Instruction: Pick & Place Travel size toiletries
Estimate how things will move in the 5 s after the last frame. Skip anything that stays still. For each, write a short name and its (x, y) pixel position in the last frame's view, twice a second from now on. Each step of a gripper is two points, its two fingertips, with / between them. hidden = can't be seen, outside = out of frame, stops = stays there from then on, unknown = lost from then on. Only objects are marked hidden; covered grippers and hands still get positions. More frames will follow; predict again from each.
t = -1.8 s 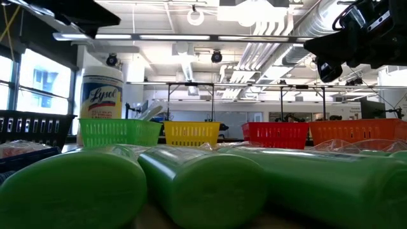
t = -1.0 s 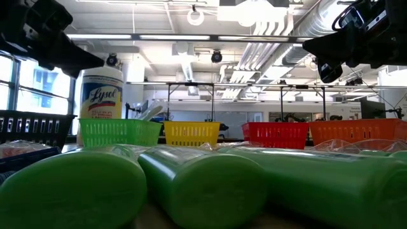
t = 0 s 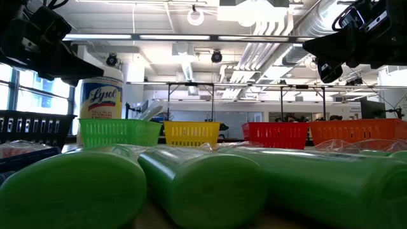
dark blue slim box: (27, 159) (27, 159) (27, 159) (27, 159) (27, 159) (27, 159) (27, 159) (27, 159) (26, 160) (22, 160) (13, 160)
robot's left gripper: (102, 77)/(102, 77) (104, 55)/(104, 55) (104, 53)/(104, 53) (111, 27)/(111, 27) (135, 27)/(135, 27) (136, 54)/(135, 53) (105, 53)/(72, 44) (76, 116)/outside (75, 158)/outside (55, 196)/outside (8, 213)/outside
robot's right gripper: (304, 45)/(304, 45) (304, 44)/(304, 45) (304, 45)/(304, 45) (304, 46)/(304, 46) (304, 47)/(304, 47) (304, 47)/(304, 48) (304, 46)/(304, 46) (306, 38)/(305, 38) stops

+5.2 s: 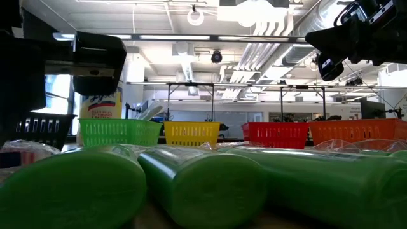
robot's left gripper: (10, 211)/(2, 214) (49, 16)/(46, 16) outside outside outside outside (153, 24)/(153, 24) (147, 40)/(147, 40) (130, 51)/(130, 51) (129, 54)/(129, 54) (129, 54)/(129, 54)
robot's right gripper: (307, 37)/(307, 38) (307, 39)/(307, 40) (310, 37)/(309, 38) (311, 37)/(310, 37) (309, 41)/(309, 41) (309, 43)/(309, 43) (310, 43)/(310, 44) (343, 46)/(343, 47) outside outside outside

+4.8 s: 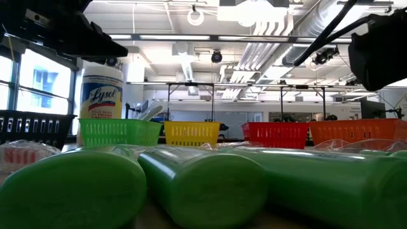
clear plastic packet: (357, 147) (357, 147) (352, 147) (329, 146) stops
robot's left gripper: (129, 54)/(129, 54) (129, 54)/(129, 54) (128, 56)/(128, 56) (130, 51)/(130, 51) (142, 7)/(140, 3) (182, 4)/outside (214, 5)/outside outside outside stops

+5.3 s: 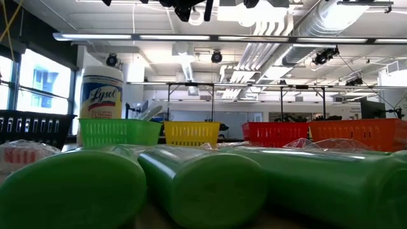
dark blue slim box: hidden hidden hidden hidden hidden (48, 20) (44, 35) (26, 69) (18, 98) (20, 110) hidden
robot's left gripper: outside outside outside outside outside (76, 8)/(75, 7) (54, 47)/(52, 47) (18, 90)/(14, 90) (19, 109)/(14, 110) (19, 117)/(15, 118) (23, 129)/(19, 129)
robot's right gripper: outside outside outside outside outside outside (314, 0)/(314, 0) (305, 14)/(305, 14) stops

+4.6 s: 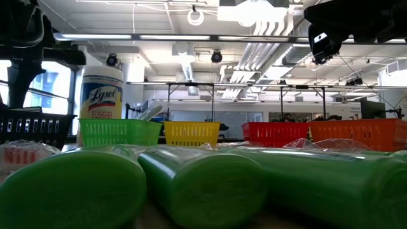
green oval bottle: (78, 186) (78, 186) (78, 186) (78, 186) (78, 186) (78, 186) (78, 186) (86, 186) (89, 186) (93, 186) (99, 186)
robot's left gripper: (21, 120)/(17, 121) (18, 130)/(13, 130) (16, 130)/(3, 131) (11, 111)/outside (76, 49)/(64, 44) (74, 49)/outside (37, 192)/outside (62, 199)/outside (44, 210)/outside outside outside
robot's right gripper: (306, 13)/(306, 13) (306, 12)/(306, 12) (306, 12)/(306, 12) (306, 12)/(306, 12) (309, 8)/(309, 8) (315, 6)/(314, 6) (320, 7)/(319, 7) (319, 7)/(319, 7) (319, 7)/(319, 7) (319, 7)/(319, 7) (323, 4)/(323, 4)

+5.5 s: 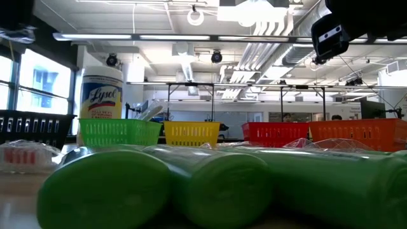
robot's left gripper: (35, 45)/(35, 45) (32, 94)/(32, 94) (3, 124)/(1, 124) (30, 123)/(11, 124) (66, 24)/(63, 23) (79, 12)/(79, 12) (82, 55)/(82, 55) (84, 65)/(84, 65) (87, 55)/(87, 55) (89, 32)/(89, 32) (94, 39)/(94, 39)
robot's right gripper: outside (329, 2)/(329, 2) (320, 7)/(320, 7) (316, 10)/(316, 10) (318, 23)/(318, 23) (317, 27)/(317, 27) (291, 31)/(291, 31) (286, 39)/(286, 39) (280, 43)/(280, 43) (279, 56)/(279, 56) (287, 47)/(286, 48)

